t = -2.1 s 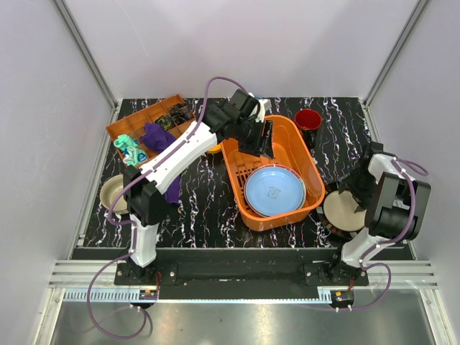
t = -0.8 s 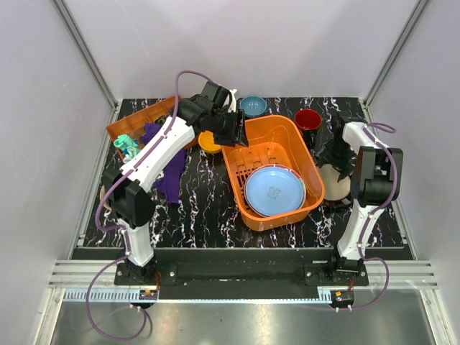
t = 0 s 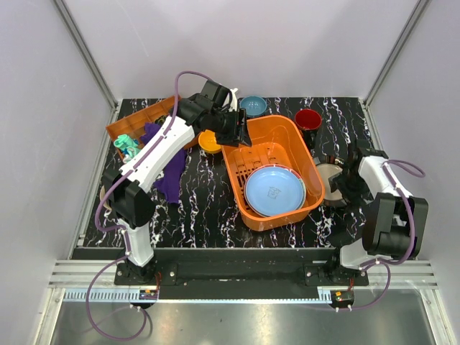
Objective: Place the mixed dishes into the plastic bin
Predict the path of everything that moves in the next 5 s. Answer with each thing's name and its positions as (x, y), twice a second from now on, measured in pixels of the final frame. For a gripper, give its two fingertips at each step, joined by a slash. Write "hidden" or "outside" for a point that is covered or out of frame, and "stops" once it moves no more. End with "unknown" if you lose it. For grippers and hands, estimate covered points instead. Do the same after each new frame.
cream plate with dark striped rim: (329, 182) (331, 182) (331, 182) (331, 182) (331, 182) (330, 182) (330, 182) (329, 178) (329, 173) (330, 171) (338, 176)
robot's left gripper: (238, 145)/(250, 144) (239, 144)/(251, 143) (239, 144)/(251, 143) (240, 145)/(253, 144) (240, 150)/(252, 148) (238, 153)/(250, 151) (237, 155)/(249, 153) (236, 156)/(249, 155) (236, 156)/(249, 155) (238, 151)/(250, 150) (240, 147)/(252, 145)
robot's right gripper: (334, 192)/(347, 212) (333, 197)/(344, 218) (331, 200)/(341, 221) (330, 196)/(340, 217) (331, 195)/(341, 217) (329, 196)/(338, 217) (330, 189)/(337, 212) (331, 189)/(336, 205) (332, 189)/(332, 189) (336, 185)/(336, 185) (347, 190)/(347, 190)

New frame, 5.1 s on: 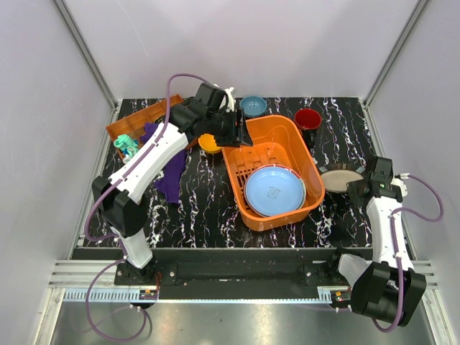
cream plate with dark striped rim: (341, 178) (347, 174) (353, 169) (357, 159) (359, 144) (345, 133) (330, 129) (321, 126) stops
robot's left gripper: (240, 146)/(252, 144) (242, 144)/(254, 143) (245, 145)/(257, 143) (247, 146)/(258, 144) (248, 146)/(259, 144) (256, 138)/(267, 135) (267, 133)/(276, 128) (272, 133)/(279, 126) (270, 132)/(278, 125) (257, 114)/(264, 107) (276, 123)/(284, 116)
robot's right gripper: (350, 193)/(350, 193) (355, 192)/(355, 192) (363, 184)/(363, 184) (369, 175)/(369, 175) (370, 162)/(370, 162) (360, 150)/(360, 150) (347, 147)/(347, 147) (341, 144)/(341, 144) stops

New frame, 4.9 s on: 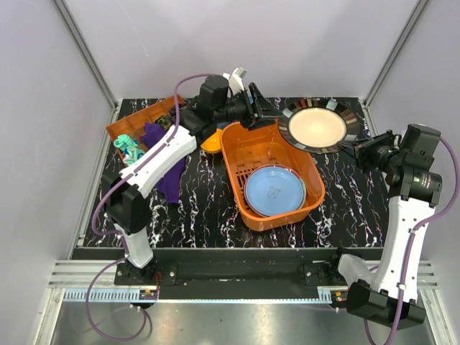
cream plate with dark striped rim: (318, 126) (318, 126) (313, 126) (312, 127) (310, 127) (267, 115) (251, 128) (256, 144) (262, 159) (266, 174) (271, 185)
robot's left gripper: (274, 120)/(282, 113) (279, 125)/(288, 118) (287, 125)/(290, 122) (289, 122)/(289, 122) (285, 122)/(286, 122) (250, 115)/(250, 114) (231, 118)/(232, 118) (230, 133)/(231, 133) (253, 143)/(253, 143) (261, 157)/(261, 157) (260, 168)/(260, 168)
robot's right gripper: (340, 145)/(340, 145) (339, 145)/(339, 145) (336, 145)/(336, 145) (335, 147)/(335, 147) (333, 140)/(334, 150) (342, 131)/(344, 145) (348, 104)/(351, 119) (343, 102)/(346, 117) (342, 103)/(344, 118) (340, 108)/(342, 123) (339, 112)/(342, 127)

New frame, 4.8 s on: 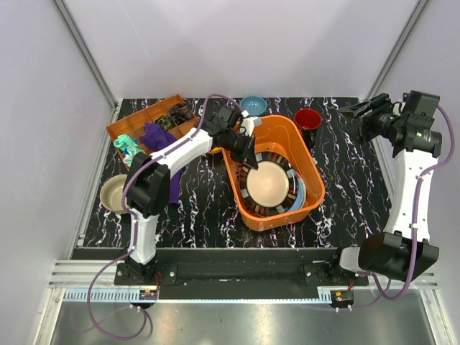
cream plate with dark striped rim: (268, 184) (275, 187) (277, 188) (277, 188) (277, 189) (275, 189) stops
robot's left gripper: (258, 168)/(258, 168) (266, 167)/(267, 167) (266, 174)/(267, 174) (266, 174)/(267, 174) (264, 175)/(268, 176) (261, 174)/(266, 175) (256, 171)/(262, 171) (254, 159)/(261, 161) (254, 164)/(262, 166) (246, 156)/(256, 158) (239, 136)/(253, 136)
robot's right gripper: (339, 111)/(342, 126) (338, 113)/(341, 129) (337, 116)/(340, 131) (336, 116)/(340, 132) (336, 117)/(340, 132) (336, 117)/(340, 132) (335, 118)/(339, 134) (334, 119)/(338, 135) (334, 120)/(337, 136) (333, 121)/(337, 137) (335, 115)/(338, 131)

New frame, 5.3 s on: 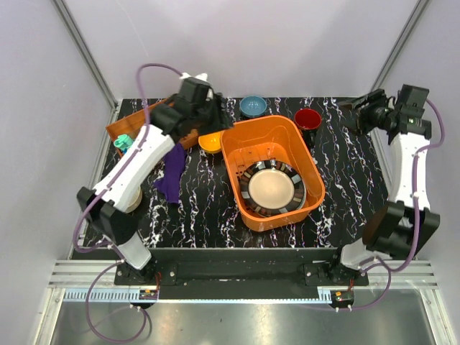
beige bowl: (121, 194) (121, 194) (121, 194) (121, 194) (121, 194) (121, 194) (121, 194) (123, 197) (129, 192) (135, 182) (149, 164)
robot's left gripper: (217, 129)/(232, 125) (171, 141)/(185, 133) (137, 173)/(149, 161) (129, 199)/(136, 187) (131, 183)/(138, 175) (132, 178)/(138, 172) (133, 187)/(139, 181) (138, 189)/(142, 185) (140, 186)/(141, 185) (141, 181)/(143, 180) (160, 149)/(162, 148)
robot's right gripper: (338, 105)/(341, 121) (330, 82)/(335, 96) (328, 90)/(336, 102) (326, 95)/(334, 106) (322, 95)/(329, 106) (319, 94)/(327, 106) stops

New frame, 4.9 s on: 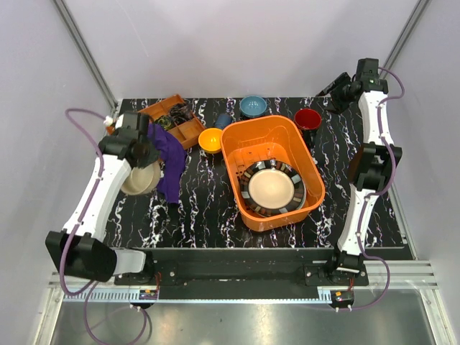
beige bowl: (139, 175) (179, 131) (221, 129) (247, 145) (260, 164) (271, 183) (272, 188) stops
robot's left gripper: (152, 161)/(154, 160) (197, 121)/(198, 121) (240, 126)/(241, 126) (265, 149)/(267, 150) (277, 172)/(278, 173) (284, 189)/(285, 190) (286, 191)/(288, 192) (283, 194)/(285, 195) (284, 193)/(286, 195) (285, 191)/(289, 194) (284, 154)/(296, 161)
robot's right gripper: (317, 96)/(325, 108) (326, 96)/(333, 109) (332, 106)/(339, 120) (332, 107)/(338, 121) (336, 106)/(342, 120) (337, 102)/(343, 116) (339, 94)/(346, 109) (338, 98)/(345, 112) (337, 100)/(344, 115) stops

